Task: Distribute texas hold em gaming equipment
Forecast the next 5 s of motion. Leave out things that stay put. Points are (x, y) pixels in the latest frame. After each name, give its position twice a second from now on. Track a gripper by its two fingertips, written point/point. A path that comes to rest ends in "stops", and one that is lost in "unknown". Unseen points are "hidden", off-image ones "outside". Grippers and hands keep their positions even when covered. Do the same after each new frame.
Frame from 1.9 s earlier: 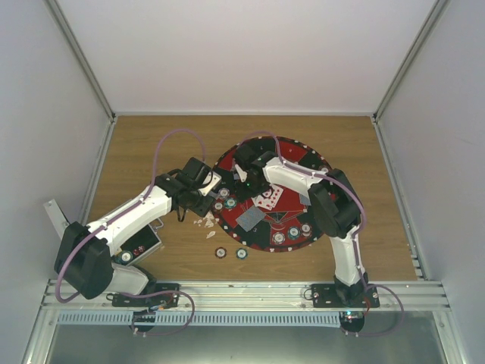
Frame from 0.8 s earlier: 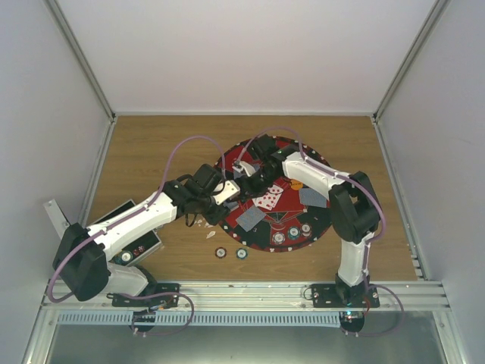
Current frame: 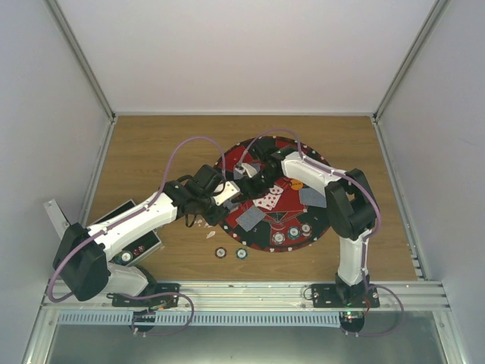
blue-backed playing card: (230, 202) (232, 201) (240, 199) (271, 192) (278, 190) (279, 192) stops
robot's right gripper: (233, 202)/(240, 200) (234, 201)/(234, 201) (245, 192)/(245, 192) (281, 190)/(281, 190) (288, 187)/(288, 187) (289, 191)/(293, 193) (281, 180)/(293, 185) (238, 190)/(247, 192) (229, 202)/(235, 203) (230, 200)/(234, 201) (232, 197)/(235, 198)

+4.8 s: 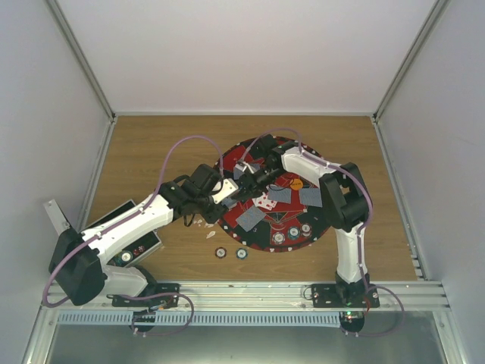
deck of blue-backed cards: (227, 201) (227, 201) (227, 201) (227, 201) (227, 201) (227, 201) (227, 201) (227, 201) (227, 202) (227, 201) (204, 197)
blue-backed playing card: (228, 201) (228, 201) (229, 200) (233, 199) (237, 195) (247, 184) (274, 178) (288, 172) (283, 175) (281, 181) (280, 183)
robot's left gripper: (216, 200)/(226, 211) (216, 199)/(226, 211) (216, 200)/(226, 211) (216, 199)/(226, 211) (216, 199)/(226, 211) (216, 199)/(226, 211) (216, 199)/(226, 211) (216, 199)/(226, 211) (216, 199)/(226, 211) (216, 200)/(225, 211) (201, 192)/(214, 200)
robot's right gripper: (232, 198)/(236, 199) (231, 197)/(234, 198) (233, 197)/(233, 197) (237, 191)/(239, 193) (240, 190)/(240, 190) (248, 182)/(248, 182) (296, 177)/(296, 177) (300, 169)/(300, 169) (291, 176)/(291, 176) (288, 178)/(292, 183) (292, 161)/(309, 178)

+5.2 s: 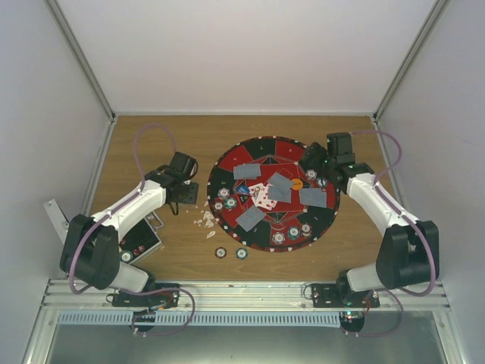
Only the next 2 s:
robot's left gripper: (179, 192)/(194, 194) (177, 204)/(195, 203) (180, 177)/(206, 177) (140, 178)/(163, 170) (131, 187)/(156, 179)
robot's right gripper: (306, 152)/(326, 168) (316, 154)/(338, 169) (317, 149)/(342, 158) (354, 164)/(380, 174) (355, 170)/(382, 179)

